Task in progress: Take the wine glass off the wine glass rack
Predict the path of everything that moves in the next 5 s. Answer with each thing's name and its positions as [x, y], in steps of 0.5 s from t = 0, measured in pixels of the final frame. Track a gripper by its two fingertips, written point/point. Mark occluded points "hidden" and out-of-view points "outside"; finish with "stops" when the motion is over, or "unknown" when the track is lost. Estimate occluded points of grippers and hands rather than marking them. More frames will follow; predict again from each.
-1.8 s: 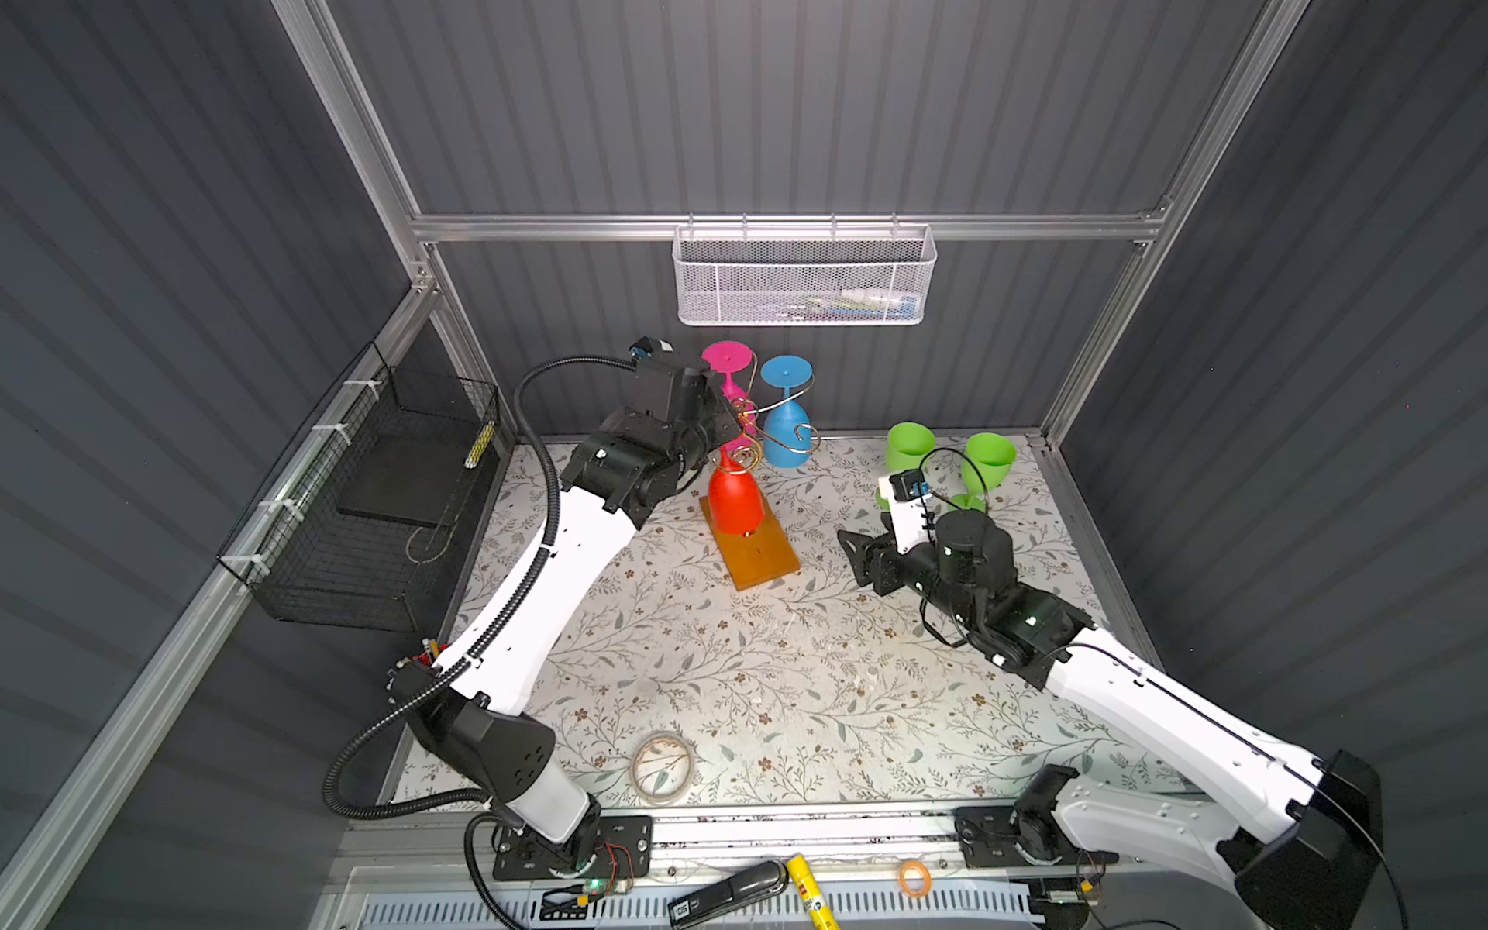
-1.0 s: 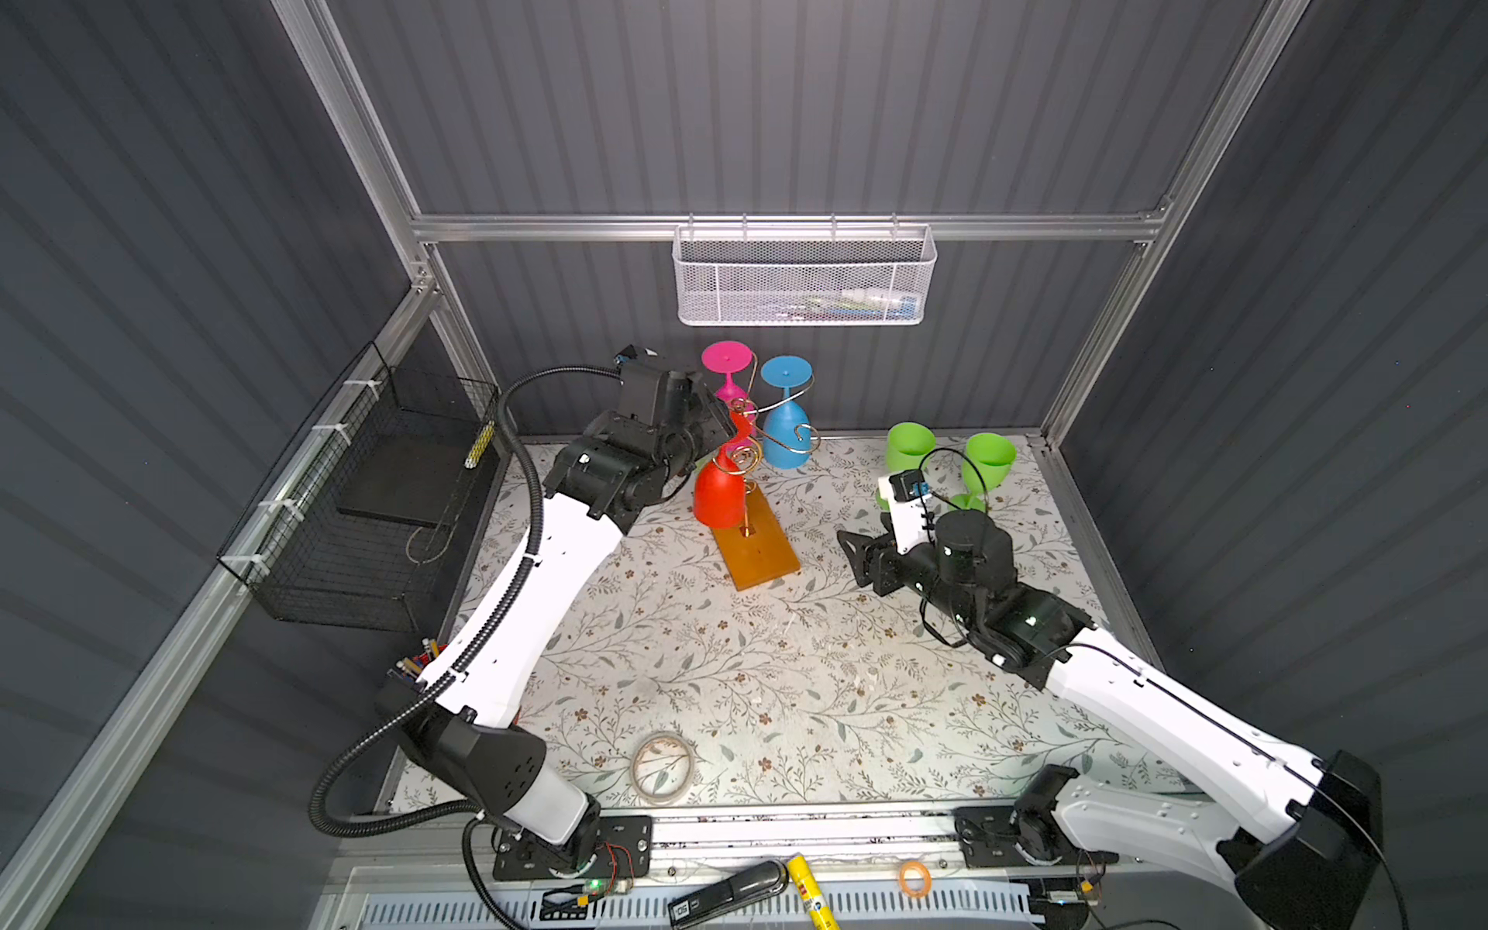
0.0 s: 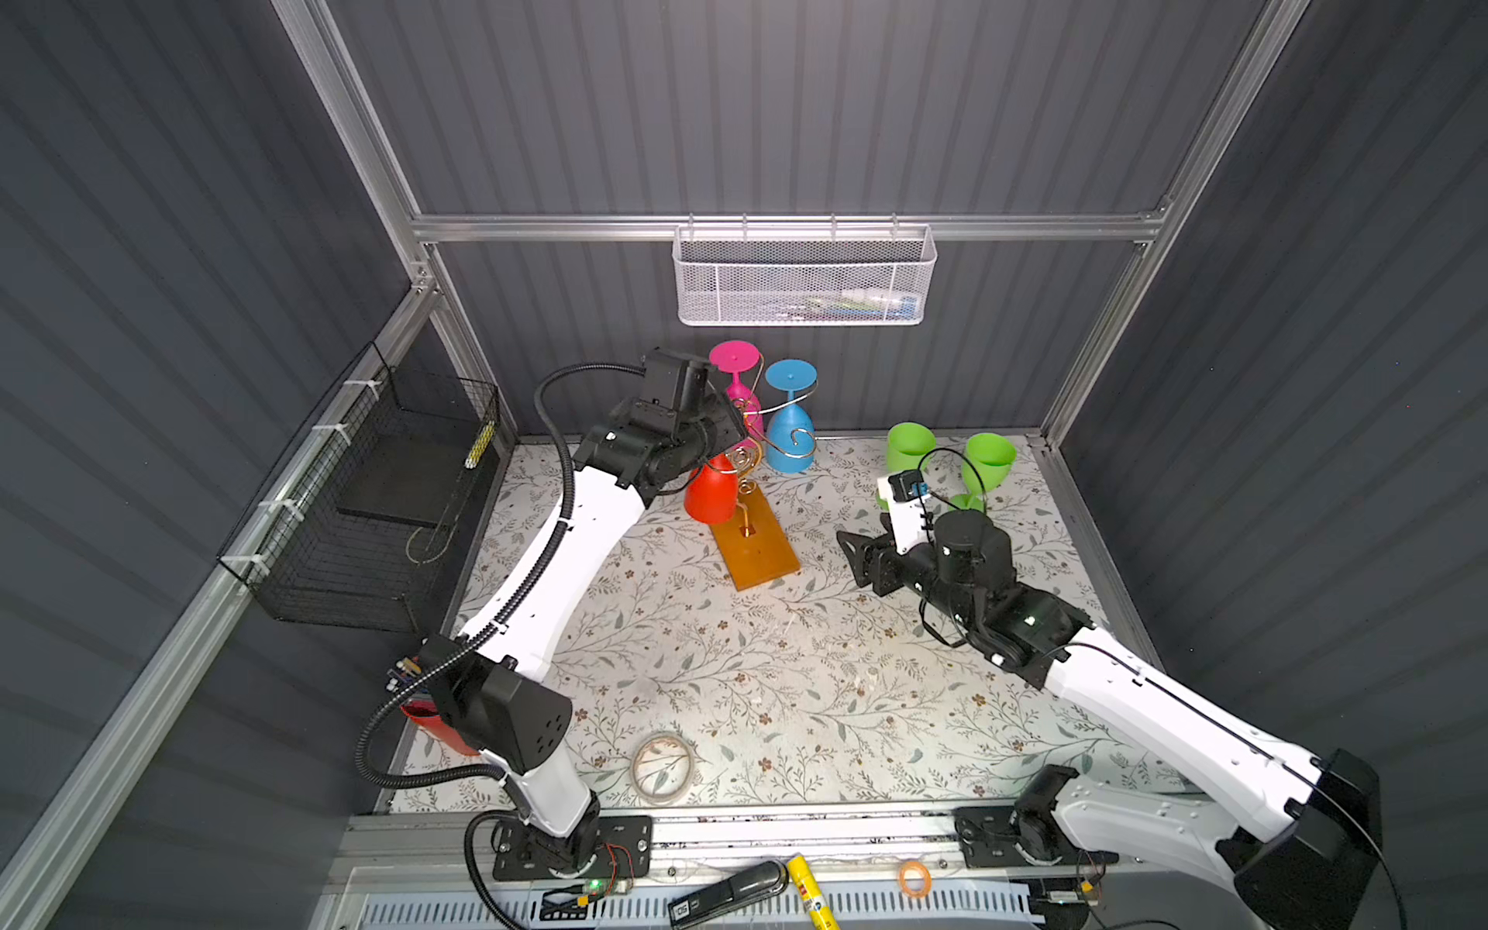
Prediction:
red wine glass: [718, 470] [711, 466] [703, 463] [702, 459] [702, 458] [690, 463] [686, 462] [689, 457] [687, 466] [681, 492] [709, 551]
left gripper: [742, 425]/[737, 439] [739, 422]/[735, 436] [737, 419]/[733, 433] [737, 414]/[732, 428] [737, 414]/[732, 428] [716, 416]/[711, 427] [706, 413]/[701, 425] [700, 409]/[695, 420] [694, 417]/[689, 428] [688, 444]/[684, 456] [720, 517]/[715, 528]
right gripper: [837, 532]/[858, 579] [837, 532]/[858, 579] [837, 532]/[858, 579] [837, 532]/[858, 579] [837, 532]/[858, 579] [837, 533]/[858, 579] [836, 535]/[858, 582] [834, 535]/[856, 583] [834, 538]/[858, 587] [840, 543]/[864, 592] [869, 550]/[889, 600]

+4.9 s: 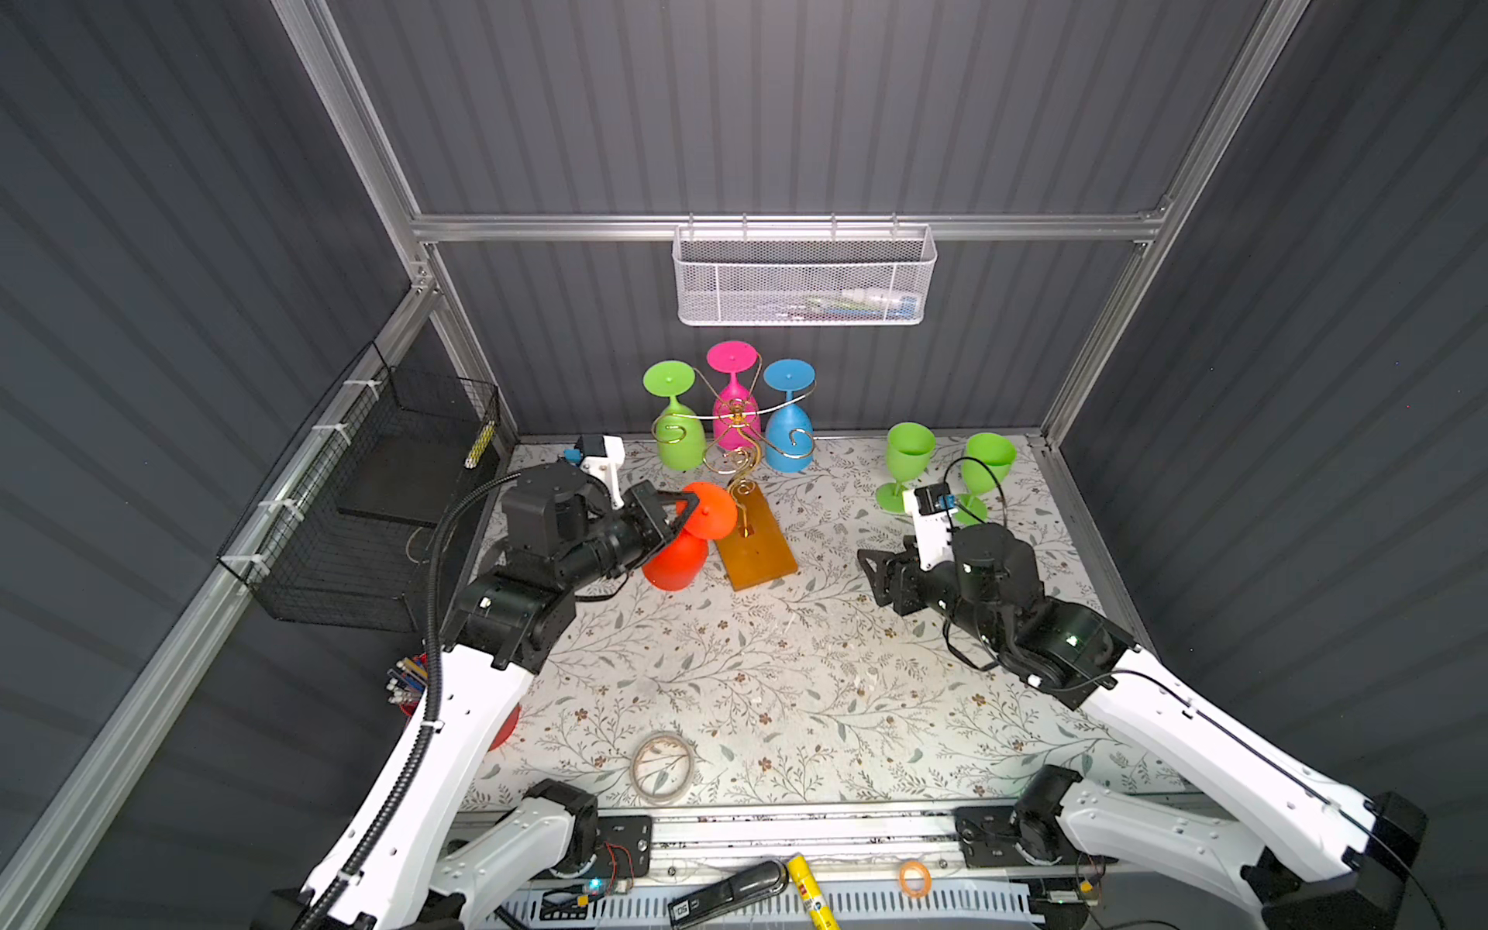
red wine glass: [688, 539] [791, 599] [874, 610] [911, 579] [925, 570] [924, 566] [918, 561] [911, 555] [907, 541] [931, 534] [959, 530]
left gripper: [698, 500]/[693, 511] [808, 586]/[802, 596] [889, 642]/[885, 652] [913, 645]/[914, 657] [920, 631]/[920, 643] [925, 620]/[920, 630] [919, 611]/[911, 619] [911, 599]/[902, 606] [907, 581]/[894, 588] [886, 585]/[862, 597] [863, 593]/[826, 609]
right gripper: [858, 551]/[879, 602] [914, 546]/[929, 590] [970, 539]/[984, 577] [1011, 522]/[1028, 560] [1013, 506]/[1030, 543] [968, 508]/[979, 542] [945, 507]/[950, 542] [939, 505]/[942, 535] [943, 500]/[943, 518] [962, 498]/[962, 515] [983, 498]/[983, 513]

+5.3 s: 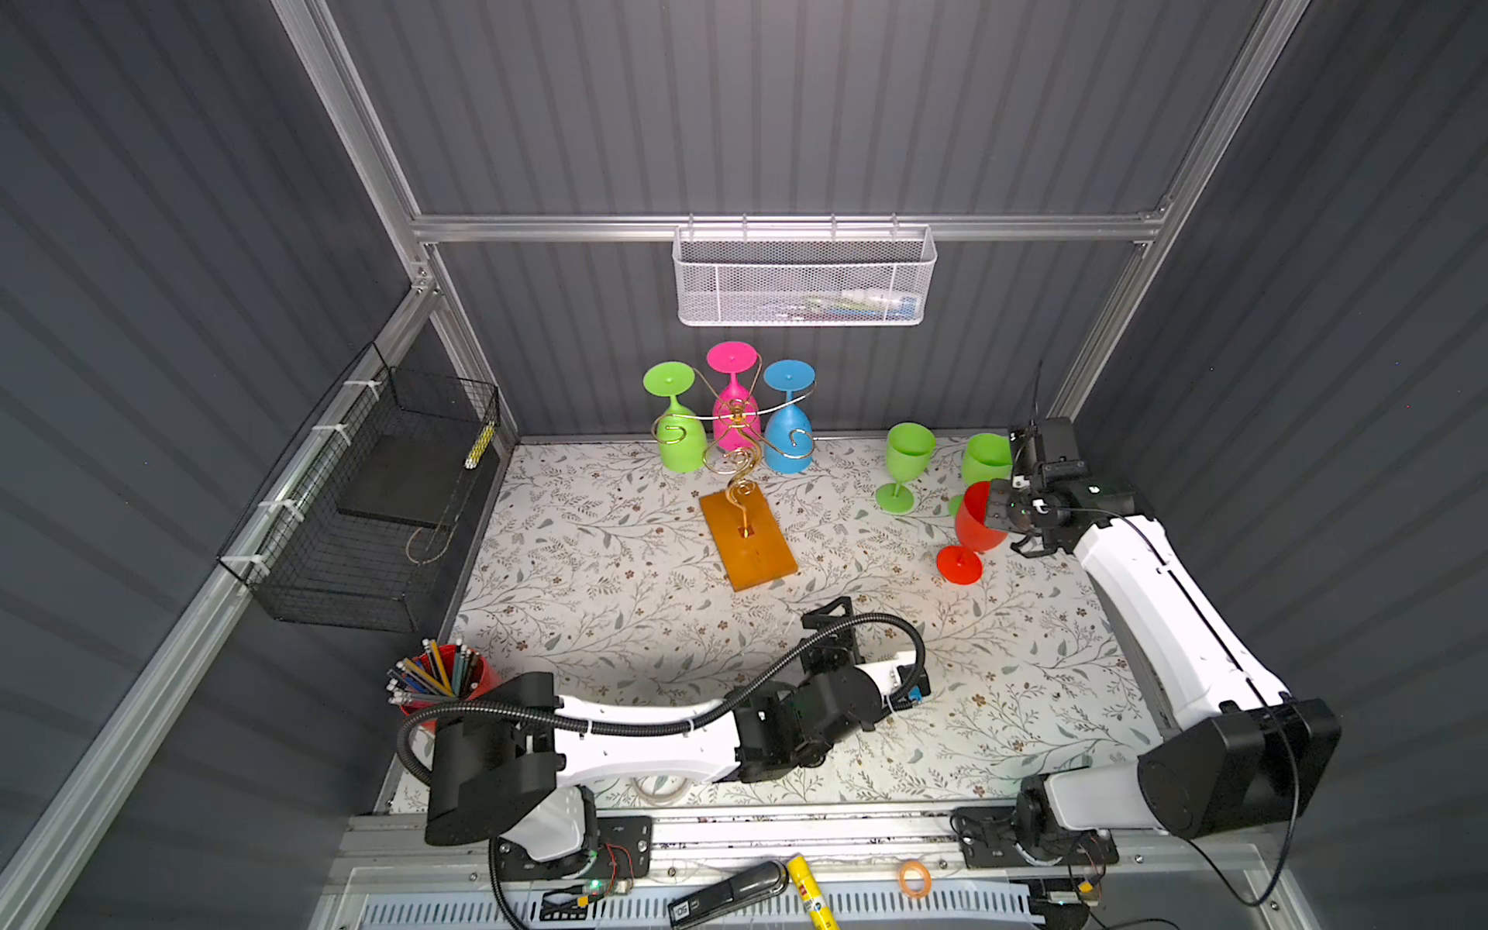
left gripper: [849, 598]/[804, 616] [823, 605]/[776, 624] [802, 608]/[750, 629] [788, 601]/[735, 624] [795, 587]/[742, 612] [799, 530]/[751, 552] [801, 463]/[760, 480] [773, 403]/[742, 415] [678, 370]/[661, 382] [642, 364]/[634, 382] [656, 363]/[645, 378]
right gripper: [995, 498]/[995, 511] [1002, 496]/[1001, 510] [1006, 499]/[1004, 513] [1005, 504]/[1000, 519] [1008, 490]/[1002, 521] [1002, 488]/[995, 524] [993, 491]/[987, 529] [958, 500]/[958, 542] [871, 523]/[888, 575] [842, 533]/[867, 587] [842, 527]/[866, 583]

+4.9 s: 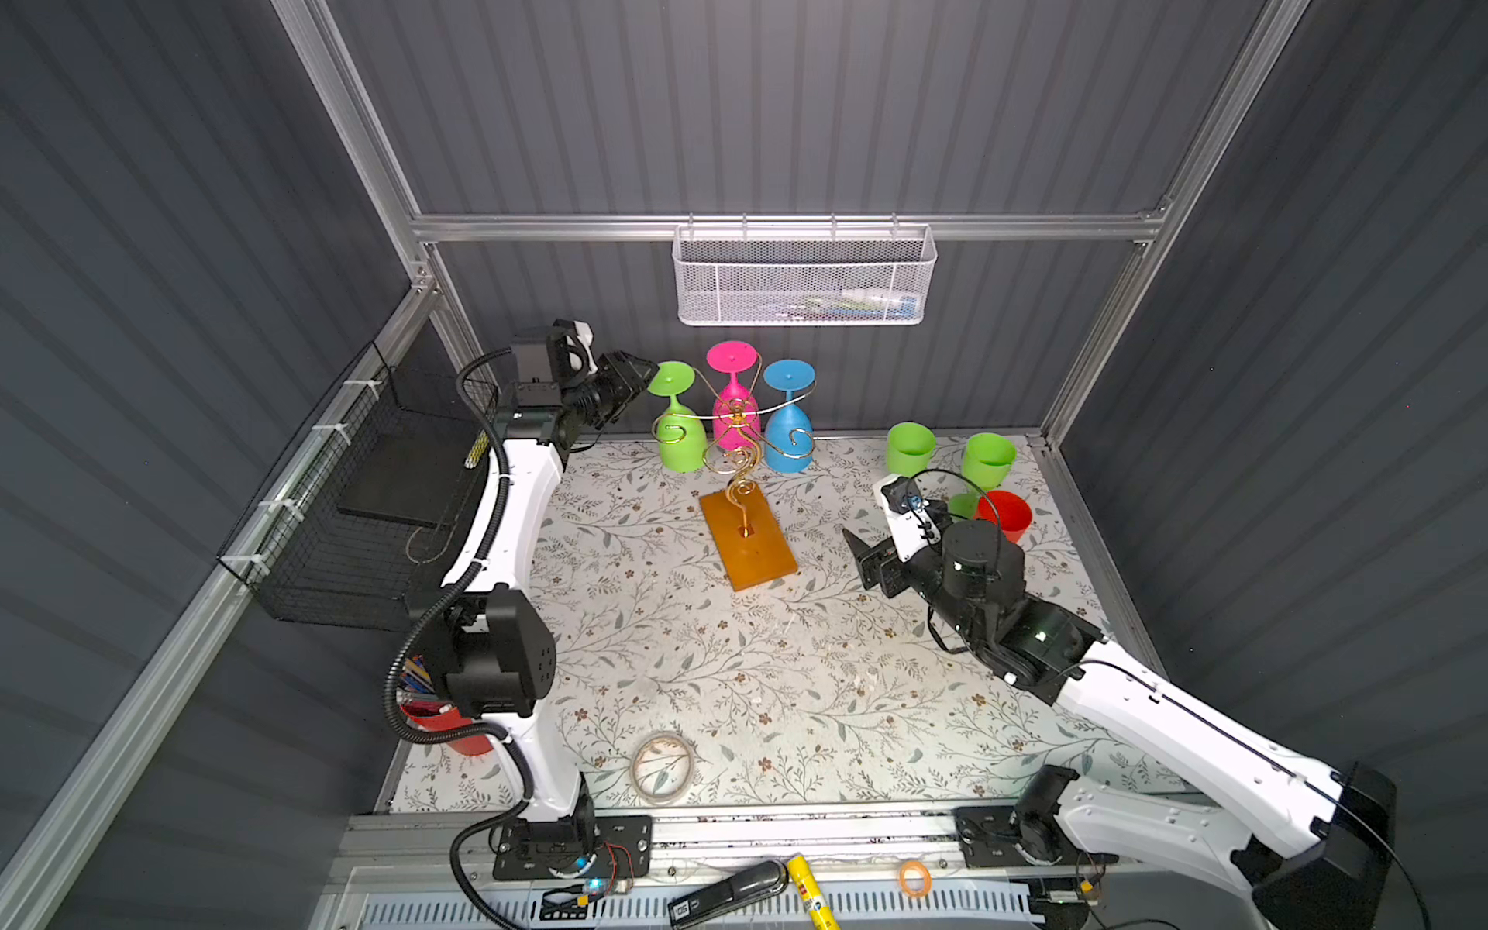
green wine glass: [677, 418] [676, 418] [673, 418] [663, 413] [663, 407] [664, 404] [673, 398] [692, 401] [684, 413] [657, 423] [634, 415]
left gripper: [656, 363]/[644, 379] [658, 365]/[649, 376] [656, 365]/[651, 374] [656, 362]/[651, 371] [656, 355]/[651, 365] [656, 353]/[651, 362] [661, 349]/[656, 359] [681, 355]/[676, 364] [673, 366]/[669, 376] [648, 374]/[643, 384] [627, 367]/[622, 376]

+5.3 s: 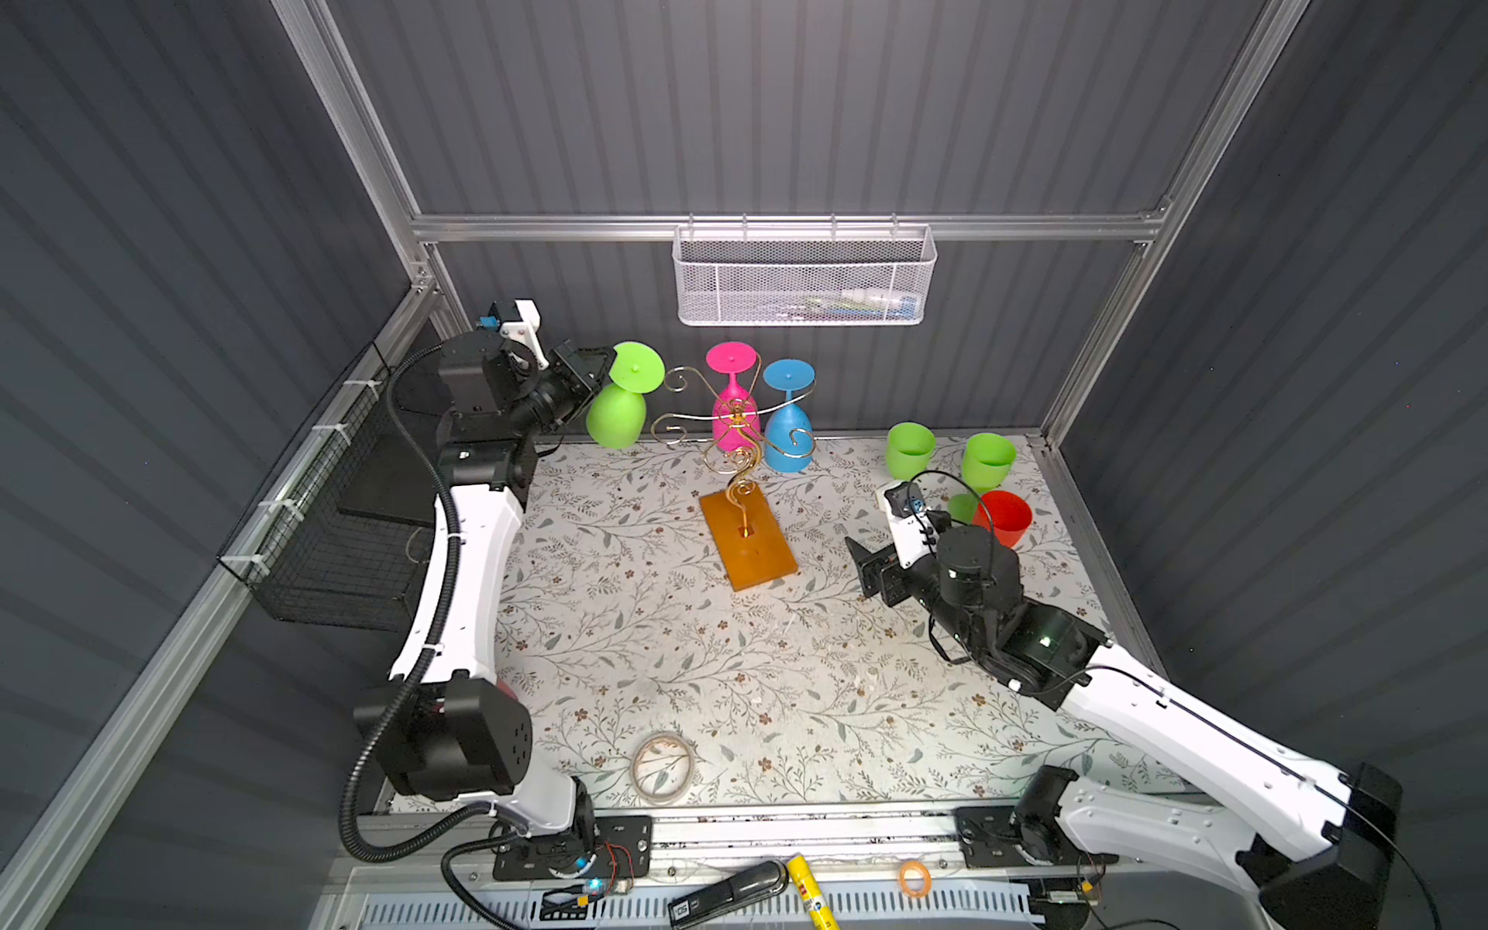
green wine glass: [623, 398] [686, 364] [809, 399] [916, 515] [911, 593] [881, 614] [867, 595] [881, 604] stops
left gripper: [616, 351]/[611, 360] [683, 328]/[678, 339] [810, 380]/[805, 392] [935, 531]/[930, 543] [928, 653]/[925, 665] [895, 665]/[895, 677] [881, 656]/[881, 667] [904, 665]/[897, 672] [911, 658]/[902, 665] stops
right gripper: [844, 537]/[865, 593] [889, 512]/[900, 566] [953, 506]/[958, 553] [1004, 513]/[1006, 551] [1007, 523]/[1014, 558] [1000, 535]/[1009, 570] [944, 546]/[956, 581] [923, 516]/[932, 553] [900, 514]/[904, 558] [882, 524]/[895, 568] [878, 539]/[888, 571]

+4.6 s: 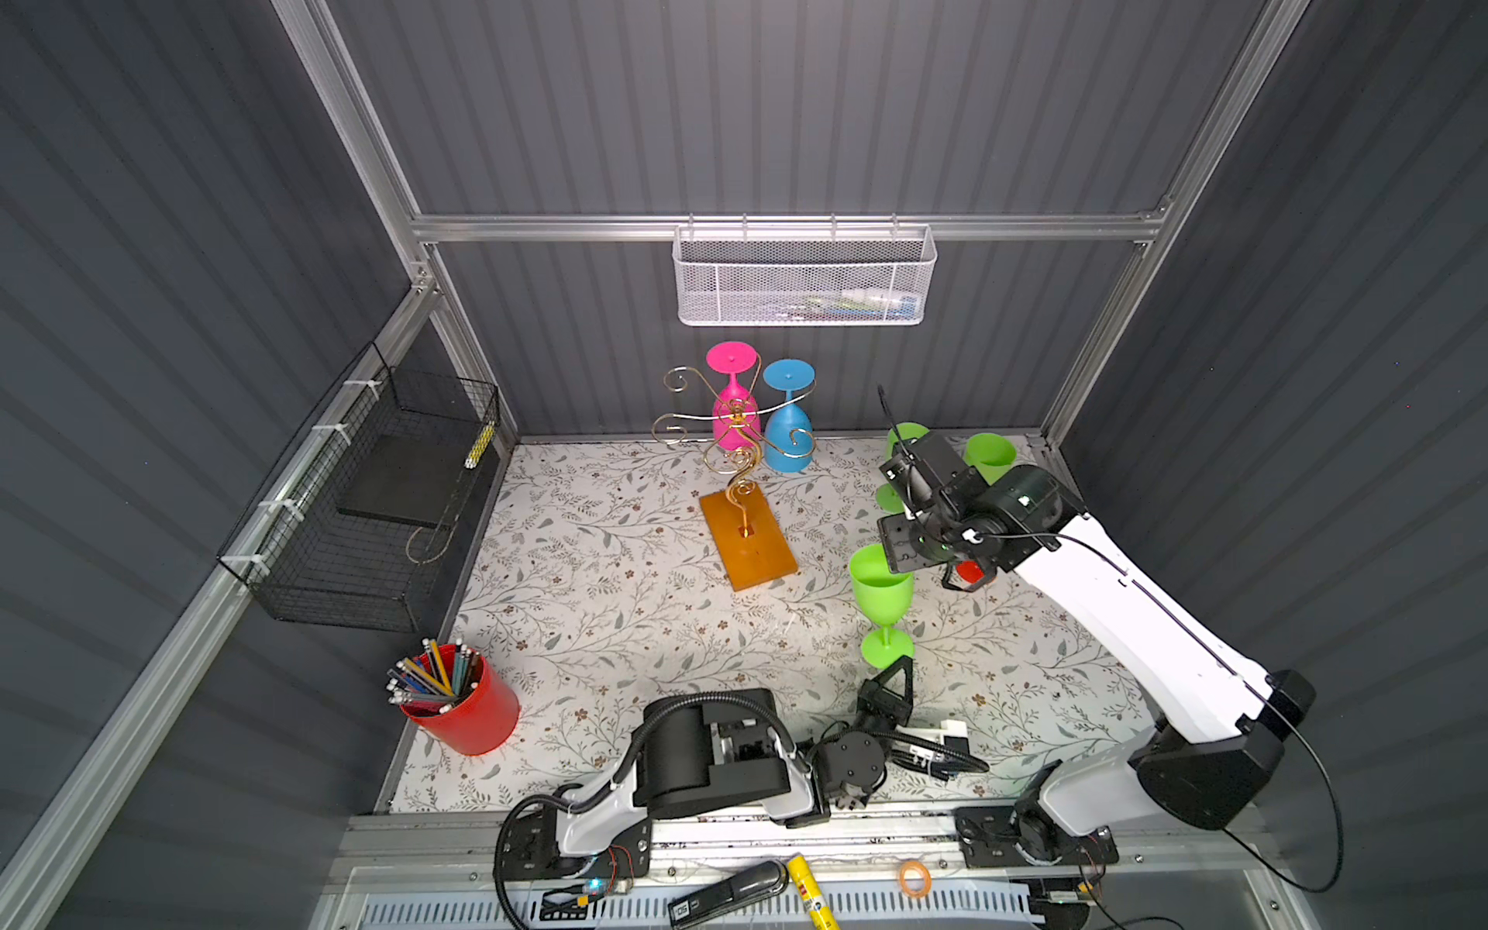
green wine glass: [884, 602] [878, 596] [878, 582] [888, 554] [897, 525] [923, 505] [914, 514] [911, 519] [911, 533] stops
left gripper: [909, 658]/[900, 665] [906, 649]/[895, 655] [901, 639]/[885, 648] [891, 628]/[866, 647] [881, 616]/[846, 646] [860, 611]/[816, 649] [837, 628]/[790, 651] [812, 616]/[761, 644] stops
right gripper: [879, 525]/[893, 570] [877, 543]/[887, 571] [883, 544]/[889, 563] [898, 522]/[903, 541] [914, 500]/[916, 518] [944, 479]/[944, 498] [932, 486]/[932, 505] [922, 490]/[923, 510] [919, 495]/[921, 520] [921, 484]/[922, 518] [923, 477]/[923, 516]

